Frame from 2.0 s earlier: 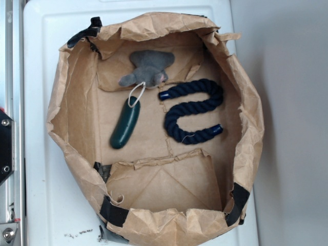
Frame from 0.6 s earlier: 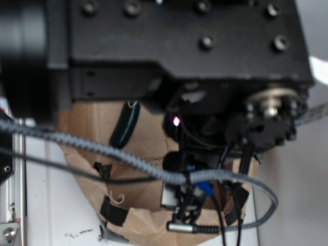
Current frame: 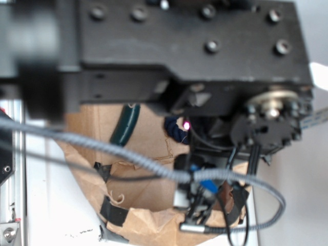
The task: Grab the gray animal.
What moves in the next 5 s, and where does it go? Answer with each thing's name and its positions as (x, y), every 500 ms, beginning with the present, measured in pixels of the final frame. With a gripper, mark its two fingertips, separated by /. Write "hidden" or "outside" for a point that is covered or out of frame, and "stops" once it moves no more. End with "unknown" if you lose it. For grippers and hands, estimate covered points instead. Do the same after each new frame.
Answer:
black robot gripper: (188, 182)/(197, 90) (192, 133)/(200, 59) (182, 128)/(186, 57) (172, 123)/(173, 55) (162, 118)/(160, 54) (166, 119)/(160, 55) (172, 120)/(163, 56) (158, 120)/(152, 56) (161, 105)/(152, 44) (155, 106)/(149, 52) (155, 100)/(150, 63)

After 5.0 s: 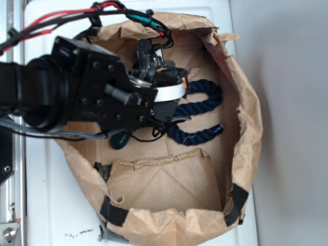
gray plush animal: (148, 71) hidden (149, 78) (149, 78) (149, 78) hidden hidden hidden hidden hidden hidden
black robot gripper: (155, 100)/(150, 63) (157, 104)/(152, 68) (158, 110)/(156, 74) (161, 106)/(158, 70) (165, 113)/(159, 49) (156, 117)/(152, 54) (142, 114)/(150, 54) (143, 110)/(148, 51) (143, 110)/(148, 55) (147, 107)/(148, 64) (141, 112)/(147, 61)

